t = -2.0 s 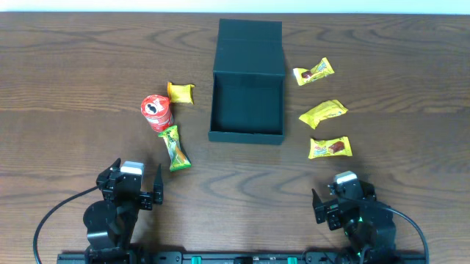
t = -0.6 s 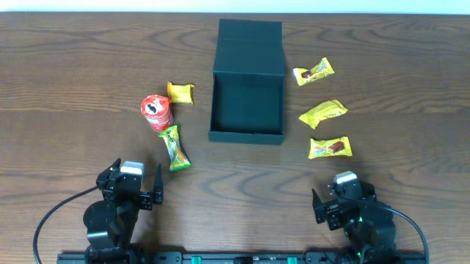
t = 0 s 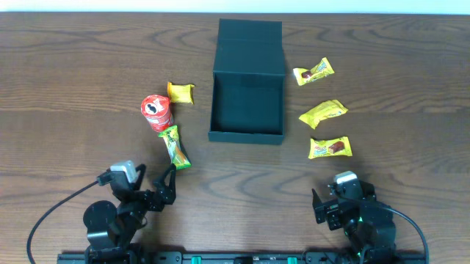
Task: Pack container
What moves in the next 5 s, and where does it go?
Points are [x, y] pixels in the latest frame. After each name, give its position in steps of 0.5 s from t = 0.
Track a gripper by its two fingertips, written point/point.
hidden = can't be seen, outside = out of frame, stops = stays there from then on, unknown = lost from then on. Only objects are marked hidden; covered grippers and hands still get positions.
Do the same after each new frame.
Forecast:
red chips can: [157, 113] [157, 113] [157, 113] [157, 113] [157, 114] [157, 114] [170, 91] [222, 53] [265, 85] [258, 85] [257, 89]
robot's left gripper: [145, 166]/[173, 165] [143, 153]/[164, 149] [110, 115]/[147, 106] [134, 104]/[168, 106] [138, 111]/[169, 113] [143, 113]/[167, 114] [147, 83]/[170, 82] [210, 56]/[222, 47] [252, 89]/[263, 76] [244, 86]/[253, 70] [244, 97]/[251, 81]

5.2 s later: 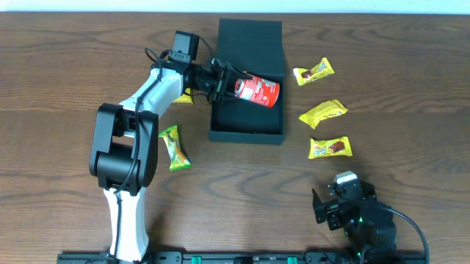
red chips can: [257, 90] [261, 89] [269, 90] [269, 90] [269, 90] [269, 90] [269, 90] [269, 90] [267, 92] [262, 94] [252, 98]
robot's left gripper: [245, 95]/[251, 79] [246, 98]/[254, 74] [251, 85]/[258, 63] [266, 70]/[273, 65] [245, 91]/[255, 89] [244, 86]/[252, 84] [250, 82]/[258, 80] [252, 86]/[261, 84] [250, 88]/[258, 86] [240, 91]/[248, 89] [229, 100]/[236, 98]

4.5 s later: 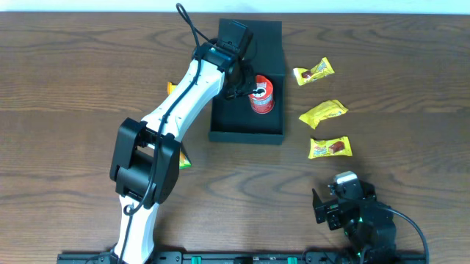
red chips can: [261, 95] [252, 98] [244, 101] [241, 99] [241, 101] [241, 101] hidden hidden hidden [236, 95] [236, 95]
robot's left gripper: [240, 91]/[247, 89] [228, 101]/[235, 99] [225, 108]/[227, 107] [235, 75]/[235, 75] [245, 91]/[246, 91] [246, 111]/[247, 111] [233, 111]/[234, 111] [227, 102]/[227, 102] [228, 74]/[229, 74] [154, 85]/[176, 82] [169, 96]/[196, 94]

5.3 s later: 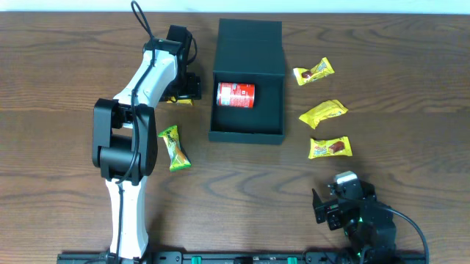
robot's left gripper: [167, 99]/[193, 98] [171, 99]/[188, 98] [172, 97]/[185, 97] [167, 57]/[193, 57] [173, 93]/[197, 88] [164, 92]/[189, 85] [168, 94]/[193, 87] [172, 98]/[192, 91] [174, 99]/[189, 94] [173, 62]/[188, 59] [230, 72]/[247, 74]

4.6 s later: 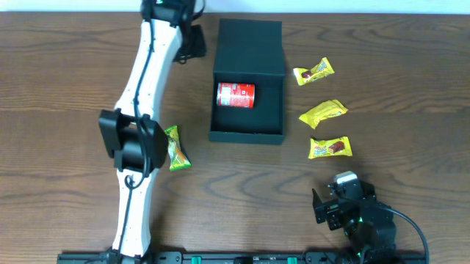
robot's left gripper: [184, 54]/[199, 52] [243, 84]/[259, 87] [257, 88]/[273, 90] [257, 92]/[271, 92] [259, 94]/[273, 94] [255, 97]/[277, 97] [256, 100]/[274, 101] [270, 114]/[271, 114] [264, 119]/[265, 119] [268, 120]/[268, 120] [265, 116]/[266, 116]

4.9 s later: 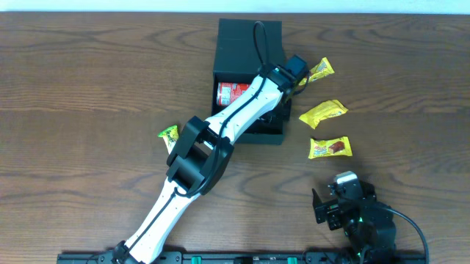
green snack bar: [174, 148] [174, 148] [174, 148] hidden [174, 148] [175, 146] [178, 140] [180, 134] [196, 125] [219, 112] [223, 111]
robot's left gripper: [268, 118]/[268, 118] [262, 110]/[263, 110] [261, 109]/[262, 109] [218, 59]/[219, 59] [169, 100]/[170, 100] [162, 156]/[187, 146] [172, 156]/[187, 149] [179, 153]/[180, 153] [216, 104]/[216, 104] [224, 116]/[225, 116] [224, 120]/[225, 120]

